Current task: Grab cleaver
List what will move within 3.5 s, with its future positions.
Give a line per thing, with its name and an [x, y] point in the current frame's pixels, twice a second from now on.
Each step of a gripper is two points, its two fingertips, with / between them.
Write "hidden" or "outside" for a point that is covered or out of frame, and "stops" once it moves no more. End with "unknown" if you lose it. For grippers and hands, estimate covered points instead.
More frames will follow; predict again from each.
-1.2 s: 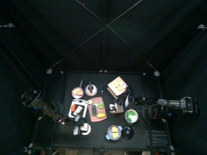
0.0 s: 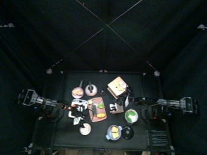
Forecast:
robot's left gripper: [87, 120]/[85, 126] [88, 109]/[87, 117] [95, 105]/[95, 112] [103, 100]/[104, 108] [111, 98]/[112, 106] [112, 98]/[113, 106] stops
robot's right gripper: [115, 101]/[117, 97] [115, 101]/[117, 97] [117, 100]/[120, 96] [119, 100]/[123, 96] stops

